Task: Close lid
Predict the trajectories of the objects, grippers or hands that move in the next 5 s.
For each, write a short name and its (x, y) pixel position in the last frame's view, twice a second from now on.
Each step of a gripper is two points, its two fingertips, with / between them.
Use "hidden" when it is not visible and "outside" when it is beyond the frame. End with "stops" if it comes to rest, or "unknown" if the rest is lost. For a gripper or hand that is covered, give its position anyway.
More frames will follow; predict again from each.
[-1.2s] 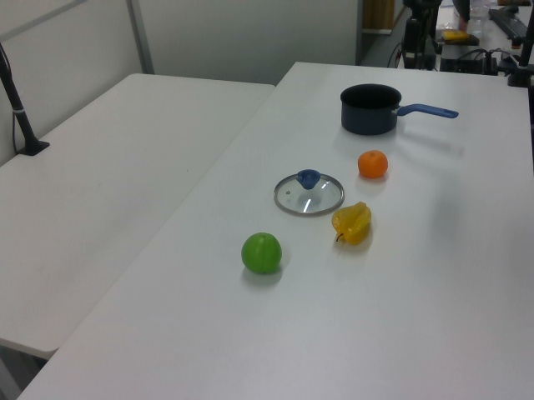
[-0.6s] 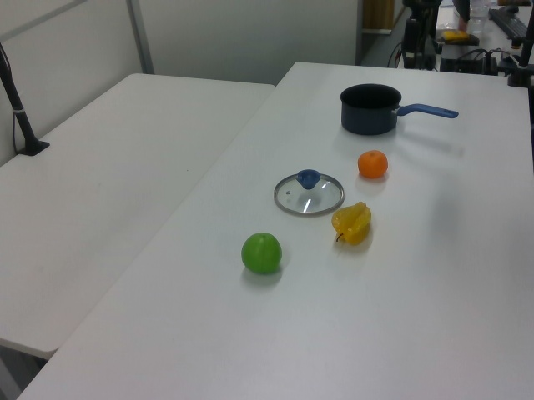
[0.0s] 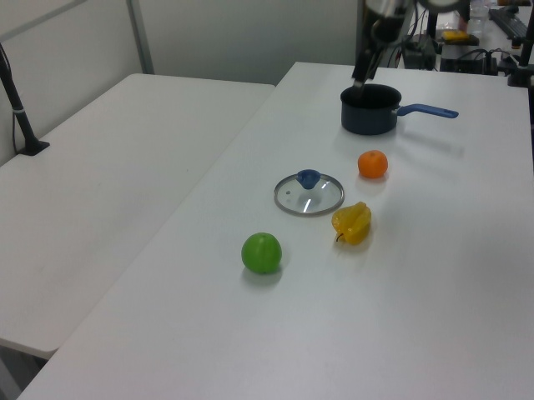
glass lid with blue knob: (309, 193) (309, 193) (309, 193) (309, 193) (309, 193) (308, 183) (315, 151) (342, 108) (368, 87) (376, 87) (371, 91)
gripper: (368, 80)/(356, 96) (337, 130)/(325, 147) (322, 162)/(311, 181) (318, 171)/(307, 189) (313, 173)/(304, 186) (312, 172)/(304, 185) (319, 136)/(308, 146) (347, 87)/(334, 97) (381, 64)/(367, 73) (386, 74)/(372, 81) (378, 75)/(364, 80)

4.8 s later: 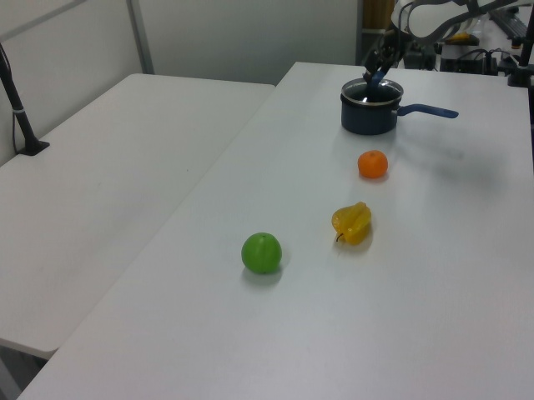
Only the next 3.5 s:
gripper: (381, 74)/(367, 80) (377, 76)/(363, 82) (377, 77)/(363, 83) (377, 78)/(363, 84) (379, 78)/(365, 84) (380, 79)/(365, 85) (381, 72)/(361, 80) (363, 64)/(348, 78)

